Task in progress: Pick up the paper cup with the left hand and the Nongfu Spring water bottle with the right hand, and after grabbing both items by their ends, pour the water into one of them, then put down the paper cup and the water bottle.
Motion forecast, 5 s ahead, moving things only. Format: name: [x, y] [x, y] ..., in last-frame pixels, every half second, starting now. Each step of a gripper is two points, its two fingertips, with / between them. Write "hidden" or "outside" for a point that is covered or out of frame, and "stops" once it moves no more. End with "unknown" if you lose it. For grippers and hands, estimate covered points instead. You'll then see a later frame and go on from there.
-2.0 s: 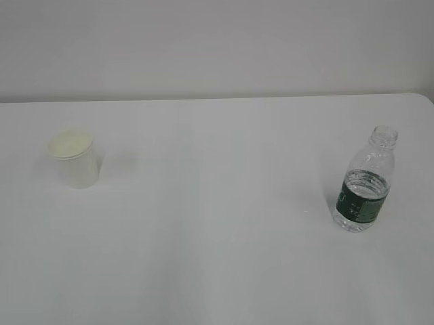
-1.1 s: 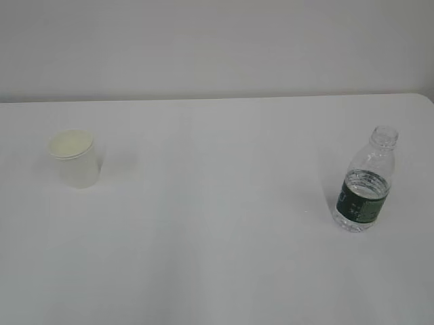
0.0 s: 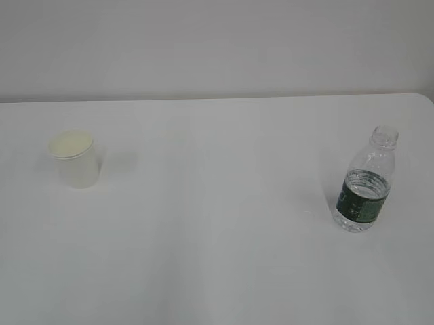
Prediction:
robot's left gripper: outside outside outside outside outside outside outside outside outside/[5, 131] outside/[9, 150] outside/[22, 184]
robot's right gripper: outside outside outside outside outside outside outside outside outside [428, 146]/outside [403, 183]/outside

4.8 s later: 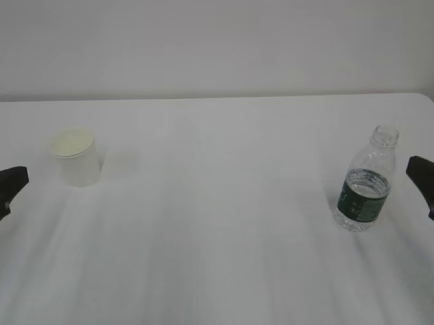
robot's left gripper: outside/[21, 170] [4, 208]/[36, 213] [18, 216]/[48, 222] [20, 214]/[50, 219] [20, 213]/[50, 220] [25, 220]/[55, 227] [27, 238]/[62, 247] [30, 228]/[67, 239] [33, 213]/[70, 223] [35, 217]/[70, 226] [38, 201]/[73, 209]
robot's right gripper: [409, 167]/outside [399, 194]/outside [382, 220]/[418, 210] [383, 226]/[419, 216] [374, 248]/[409, 238] [367, 250]/[401, 239] [365, 249]/[401, 237] [360, 232]/[397, 220] [361, 231]/[399, 220] [360, 211]/[398, 202] [347, 217]/[383, 208]

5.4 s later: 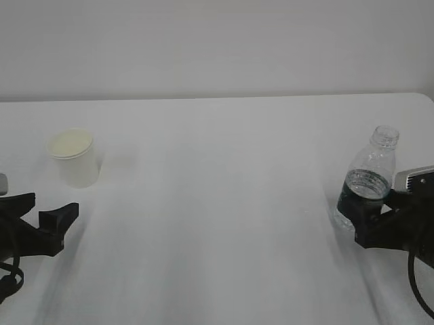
clear water bottle with green label: [366, 181] [363, 181] [362, 180] [360, 177] [357, 177] [365, 166] [370, 154] [370, 152] [369, 153] [368, 154] [366, 156]
robot's left gripper: [38, 201]/[74, 209] [38, 201]/[73, 208] [36, 201]/[72, 208] [35, 201]/[71, 208] [35, 201]/[71, 208] [33, 201]/[69, 207] [33, 207]/[69, 213] [48, 189]/[82, 194] [58, 198]/[91, 203] [65, 190]/[97, 197] [65, 177]/[98, 183]
robot's right gripper: [345, 207]/[379, 198] [334, 203]/[367, 194] [327, 199]/[359, 191] [329, 195]/[353, 189] [326, 197]/[349, 190] [330, 188]/[354, 180] [334, 175]/[359, 167] [334, 176]/[358, 167] stops

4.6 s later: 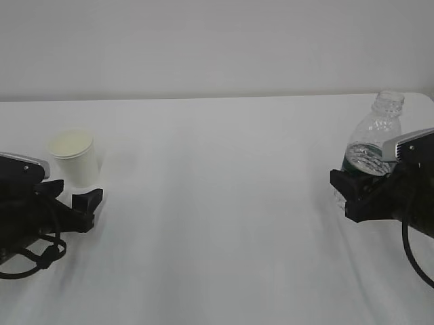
white paper cup: [75, 159] [76, 158] [77, 157] [79, 156] [77, 156] [72, 154] [80, 155] [89, 154] [105, 158] [132, 178] [160, 196]
clear water bottle with green label: [367, 155] [366, 156] [366, 154] [366, 153] [364, 153] [364, 154] [363, 154] [363, 154] [361, 156] [356, 160] [351, 165]
robot's left gripper: [66, 188]/[98, 195] [66, 176]/[99, 181] [66, 171]/[98, 175] [66, 165]/[98, 167] [68, 161]/[100, 163] [66, 155]/[97, 156] [74, 153]/[98, 155] [88, 149]/[111, 155] [106, 156]/[126, 165] [134, 176]/[149, 190] [172, 198]/[185, 218]
robot's right gripper: [333, 178]/[357, 169] [331, 179]/[356, 169] [331, 177]/[355, 168] [330, 176]/[354, 167] [329, 177]/[353, 167] [329, 177]/[353, 167] [328, 177]/[352, 168] [328, 177]/[352, 168] [327, 178]/[350, 168] [322, 182]/[345, 172] [315, 190]/[336, 179]

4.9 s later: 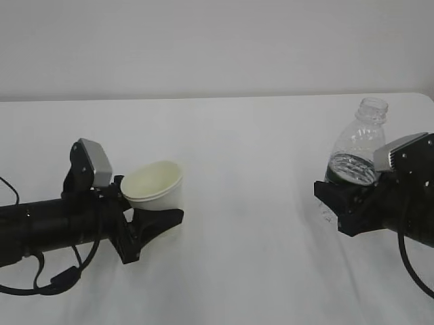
white paper cup: [155, 196] [184, 198] [213, 201] [222, 207] [223, 205] [230, 213] [236, 220] [240, 221] [243, 222] [244, 219] [243, 215]
clear water bottle with green label: [352, 164] [346, 169] [340, 175] [327, 174] [301, 161] [297, 159] [294, 157] [295, 157] [295, 158] [295, 152] [295, 146]
robot's left gripper: [165, 195]/[177, 214] [201, 202]/[212, 225] [222, 200]/[234, 224] [230, 206]/[242, 231] [232, 204]/[243, 230] [235, 207]/[245, 233] [245, 217]/[255, 246] [247, 215]/[258, 244] [253, 218]/[263, 248] [255, 218]/[265, 248] [254, 213]/[265, 242]
robot's right gripper: [316, 189]/[338, 177] [309, 197]/[329, 184] [305, 202]/[324, 188] [294, 203]/[312, 187] [276, 194]/[293, 175] [273, 187]/[287, 164] [275, 188]/[287, 162] [280, 180]/[292, 154] [283, 179]/[293, 150] [282, 174]/[288, 144] [283, 158]/[290, 128]

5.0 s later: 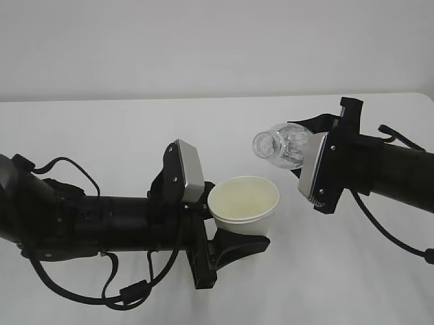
clear water bottle with green label: [295, 146] [295, 143] [295, 141] [294, 140] [293, 138] [293, 135] stops
robot's right gripper: [283, 158]/[290, 128] [286, 153]/[291, 123] [284, 145]/[289, 114] [284, 143]/[288, 113] [283, 135]/[286, 105] [283, 131]/[285, 102] [282, 127]/[285, 98] stops

